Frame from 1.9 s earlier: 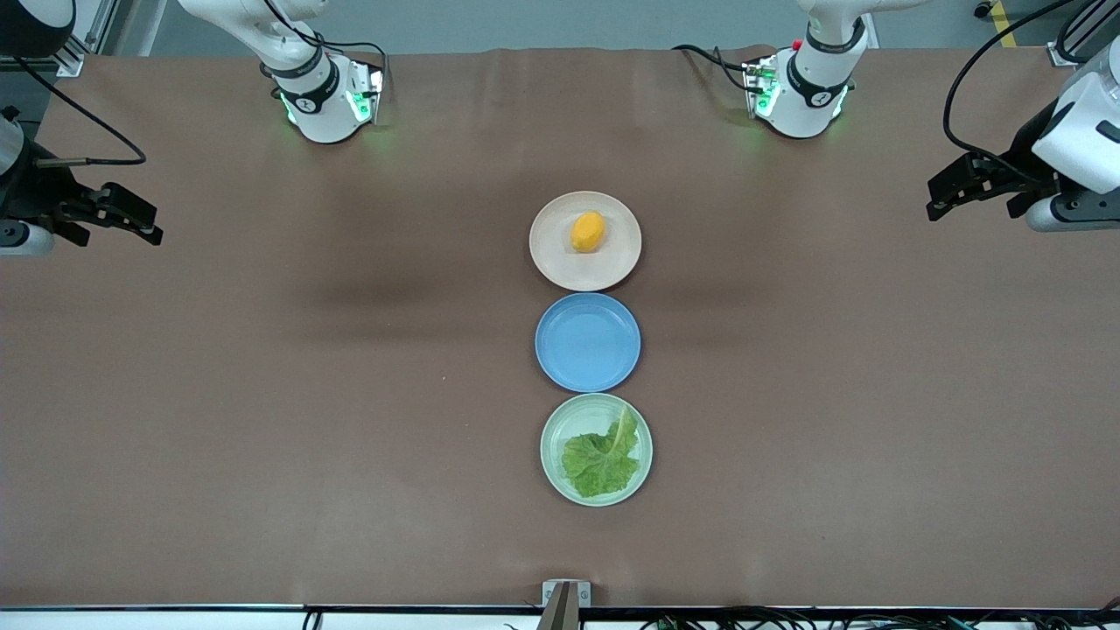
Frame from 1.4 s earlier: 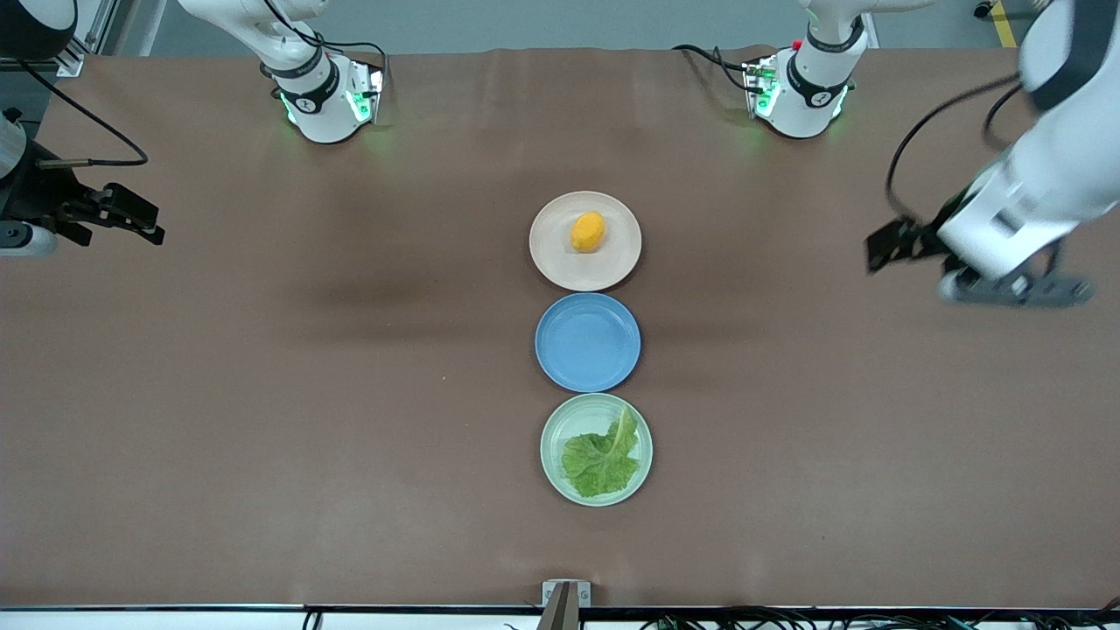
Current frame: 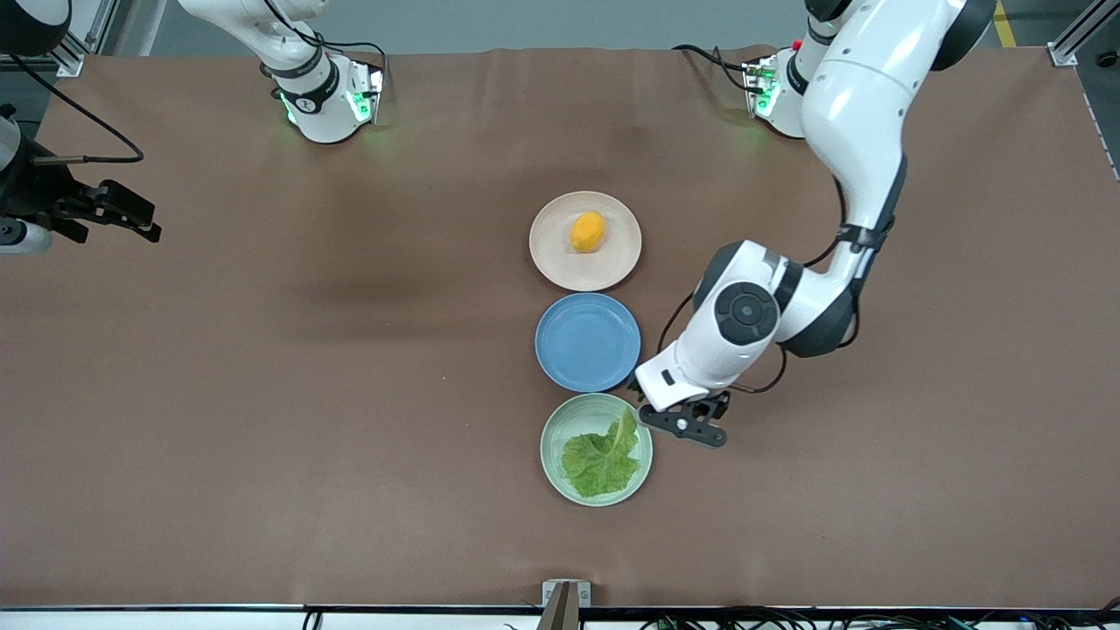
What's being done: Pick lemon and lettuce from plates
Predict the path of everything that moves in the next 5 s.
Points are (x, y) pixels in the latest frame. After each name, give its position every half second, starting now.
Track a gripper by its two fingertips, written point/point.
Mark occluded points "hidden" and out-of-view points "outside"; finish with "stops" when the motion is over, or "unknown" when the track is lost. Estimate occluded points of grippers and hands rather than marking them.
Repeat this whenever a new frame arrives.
yellow lemon: (588, 231) (588, 231) (588, 231) (588, 231) (588, 231) (588, 231) (588, 231) (588, 231) (588, 231) (588, 231) (533, 269)
green lettuce leaf: (600, 457) (600, 457) (600, 457) (595, 461) (611, 461) (717, 453) (784, 435) (817, 415) stops
robot's left gripper: (642, 397)/(691, 414) (608, 419)/(644, 434) (604, 425)/(631, 437) (613, 434)/(615, 435) (615, 434)/(617, 435) (739, 419)/(741, 420) (843, 381)/(846, 382) (842, 379)/(845, 380) (830, 389)/(848, 392) (866, 375)/(924, 379) (948, 297)/(1023, 298)
robot's right gripper: (89, 237)/(156, 236) (93, 244)/(159, 244) (92, 254)/(158, 253) (152, 262)/(213, 268) (324, 232)/(378, 248) (478, 203)/(524, 223) (564, 209)/(604, 226) (568, 216)/(606, 233) (567, 225)/(604, 243) (573, 231)/(603, 245) (562, 245)/(588, 256)

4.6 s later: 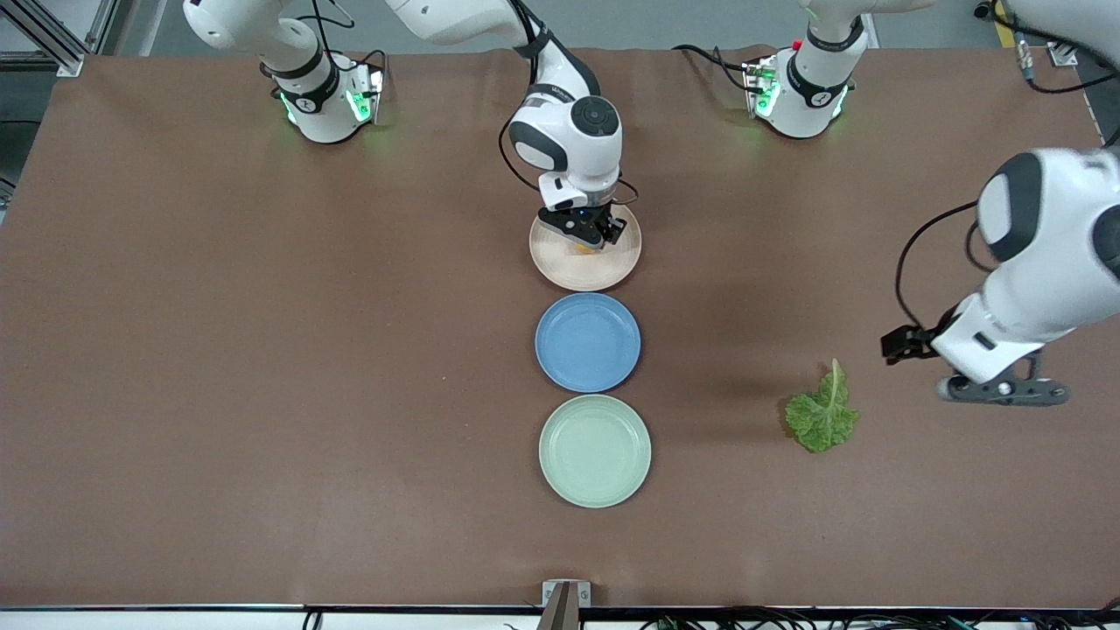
yellow lemon: (588, 231) (512, 284) (436, 336) (357, 362) (329, 369) (319, 371) (310, 374) (310, 369) stops
robot's left gripper: (889, 360)/(953, 364) (963, 280)/(1041, 280) (989, 232)/(1070, 229) (984, 200)/(1059, 197) (948, 201)/(1027, 202) (950, 205)/(1028, 205) (943, 205)/(1019, 204) stops
robot's right gripper: (576, 233)/(601, 244) (547, 259)/(574, 269) (434, 329)/(466, 335) (333, 369)/(364, 371) (321, 374)/(350, 374) (288, 383)/(317, 381) (295, 381)/(324, 378) (297, 375)/(326, 372) (288, 369)/(330, 365) (214, 367)/(266, 362) (126, 333)/(188, 328)

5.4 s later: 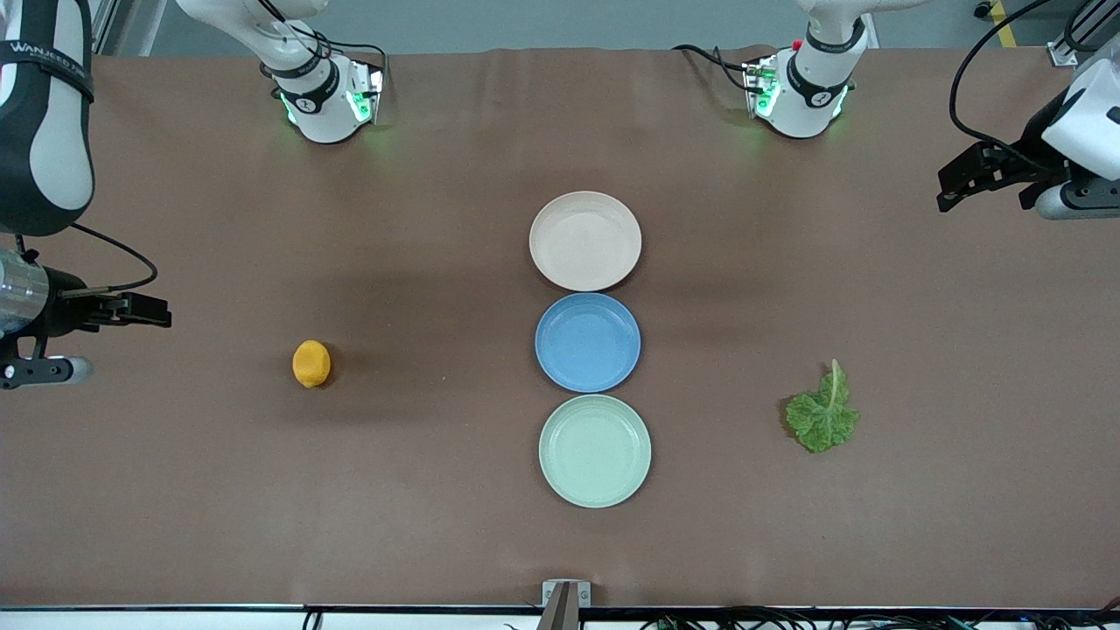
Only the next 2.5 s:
robot's right gripper: (101, 324)/(167, 320) (85, 319)/(151, 316) (61, 291)/(129, 291) (65, 270)/(131, 269) (72, 243)/(138, 243) (71, 222)/(138, 220)

